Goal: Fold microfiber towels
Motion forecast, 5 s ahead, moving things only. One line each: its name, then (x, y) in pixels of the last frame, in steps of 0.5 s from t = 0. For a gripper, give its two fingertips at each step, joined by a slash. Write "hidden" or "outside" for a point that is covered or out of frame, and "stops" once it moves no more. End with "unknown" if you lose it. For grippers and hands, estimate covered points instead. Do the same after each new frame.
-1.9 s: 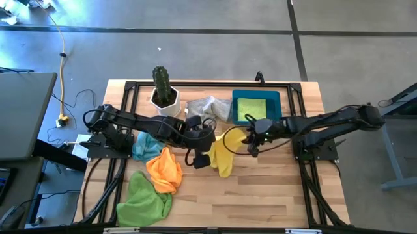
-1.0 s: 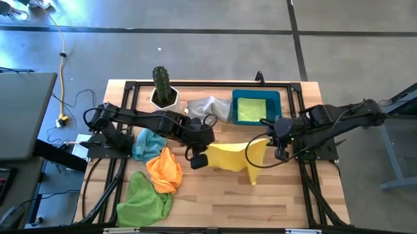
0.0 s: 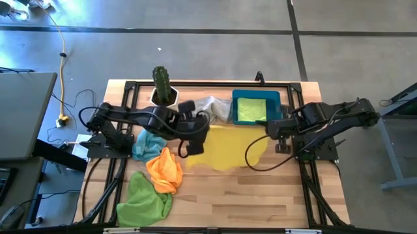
yellow microfiber towel: (227, 147) (229, 127) (227, 152) (225, 164) stops
robot's left gripper: (203, 125)/(203, 125) (202, 131)/(202, 131) (198, 163)/(198, 163) (200, 188)/(200, 188) (202, 172)/(202, 172) (204, 160)/(204, 160) (203, 153)/(203, 153) (201, 154)/(201, 154) (200, 153)/(200, 153) (199, 150)/(201, 153) (196, 148)/(198, 152)
robot's right gripper: (272, 131)/(272, 131) (272, 134)/(272, 134) (264, 169)/(264, 169) (263, 183)/(263, 183) (259, 166)/(259, 166) (257, 153)/(257, 153) (256, 151)/(256, 151) (256, 150)/(256, 150) (256, 149)/(256, 148) (258, 148)/(258, 144) (254, 154)/(254, 149)

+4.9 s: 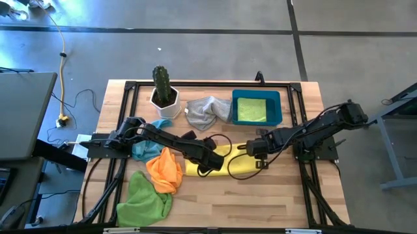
yellow microfiber towel: (225, 161) (225, 161) (225, 161) (225, 161) (226, 160) (227, 159) (230, 158) (233, 157) (237, 157) stops
robot's left gripper: (196, 147)/(198, 151) (199, 156)/(201, 160) (197, 159)/(198, 163) (195, 164)/(196, 168) (188, 164)/(188, 168) (184, 166)/(185, 170) (194, 163)/(194, 167) (188, 162)/(188, 167) (185, 161)/(185, 166) (181, 168)/(180, 173) (175, 171)/(175, 176)
robot's right gripper: (254, 154)/(254, 149) (255, 155)/(256, 150) (257, 155)/(258, 151) (257, 155)/(258, 151) (257, 155)/(258, 151) (258, 155)/(259, 150) (260, 158)/(262, 154) (271, 156)/(273, 152) (271, 150)/(274, 146) (235, 164)/(237, 159) (218, 173)/(217, 164)

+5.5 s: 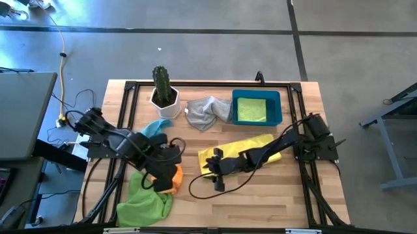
yellow microfiber towel: (239, 156) (239, 156) (239, 156) (241, 155) (245, 154) (249, 153) (252, 152) (255, 152) stops
robot's left gripper: (171, 163)/(172, 168) (169, 165)/(169, 170) (169, 164)/(169, 170) (170, 163)/(170, 168) (171, 162)/(171, 168) (172, 160)/(173, 165) (175, 158)/(176, 163) (176, 157)/(177, 162) (176, 157)/(177, 162) (176, 157)/(177, 162) (182, 158)/(183, 163)
robot's right gripper: (203, 178)/(203, 169) (205, 180)/(205, 171) (206, 181)/(206, 172) (209, 173)/(210, 171) (208, 172)/(208, 172) (221, 156)/(221, 156) (246, 143)/(246, 143) (266, 138)/(266, 138) (270, 142)/(270, 142) (270, 148)/(275, 145) (265, 151)/(270, 147)

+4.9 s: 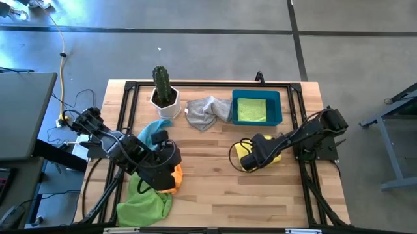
yellow microfiber towel: (257, 153) (257, 153) (257, 153) (257, 153) (255, 151) (253, 150) (251, 150) (249, 149) (249, 132) (253, 101) (254, 97)
robot's left gripper: (179, 157)/(180, 162) (182, 159)/(183, 164) (183, 160)/(184, 165) (184, 161)/(185, 166) (183, 161)/(185, 166) (183, 161)/(185, 166) (183, 161)/(185, 166) (183, 161)/(185, 166) (184, 160)/(186, 165) (189, 144)/(191, 149) (187, 132)/(189, 137)
robot's right gripper: (268, 150)/(273, 146) (256, 164)/(259, 158) (263, 170)/(265, 164) (259, 172)/(260, 166) (254, 169)/(255, 163) (254, 164)/(255, 158) (253, 162)/(253, 162) (249, 162)/(249, 162) (257, 129)/(257, 129) (261, 90)/(261, 90) (257, 90)/(257, 90)

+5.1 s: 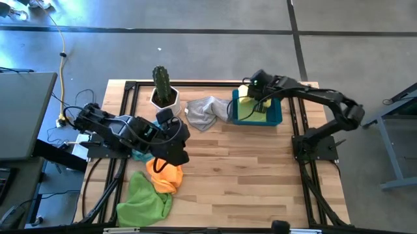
yellow microfiber towel: (254, 96) (253, 103) (253, 109) stops
grey microfiber towel: (208, 112) (208, 112) (208, 112) (208, 112) (208, 112) (208, 112) (208, 112) (206, 114) (204, 118) (208, 139) (216, 154)
robot's left gripper: (187, 132)/(189, 136) (186, 136)/(188, 140) (186, 138)/(188, 143) (186, 138)/(188, 143) (184, 143)/(186, 148) (178, 161)/(179, 165) (175, 170)/(177, 175) (171, 156)/(173, 160) (173, 148)/(175, 153) (178, 150)/(180, 154) (186, 155)/(188, 160)
robot's right gripper: (255, 96)/(255, 96) (252, 111)/(252, 111) (254, 120)/(254, 120) (257, 121)/(257, 116) (253, 123)/(254, 118) (234, 137)/(234, 131) (220, 125)/(222, 119) (219, 115)/(223, 109) (217, 128)/(217, 128) (226, 149)/(226, 149) (233, 170)/(233, 170)

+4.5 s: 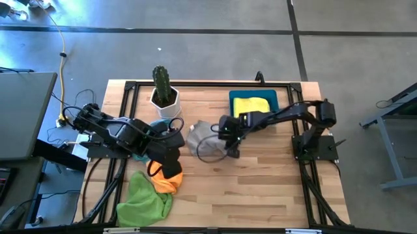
grey microfiber towel: (208, 139) (216, 154) (210, 159) (210, 159) (210, 159) (210, 159) (210, 159) (211, 159) (212, 163) (217, 167) (227, 168)
robot's left gripper: (178, 150)/(180, 154) (186, 155)/(188, 160) (182, 171)/(183, 176) (178, 177)/(179, 183) (183, 181)/(184, 187) (193, 173)/(195, 177) (197, 172)/(198, 177) (197, 174)/(198, 179) (200, 162)/(201, 167) (202, 157)/(204, 161) (207, 165)/(209, 169)
robot's right gripper: (226, 149)/(226, 149) (233, 170)/(233, 170) (218, 173)/(218, 167) (234, 163)/(233, 157) (242, 177)/(240, 170) (236, 177)/(234, 171) (231, 181)/(229, 175) (231, 180)/(230, 177) (234, 185)/(234, 185) (242, 187)/(242, 187) (261, 171)/(261, 171)

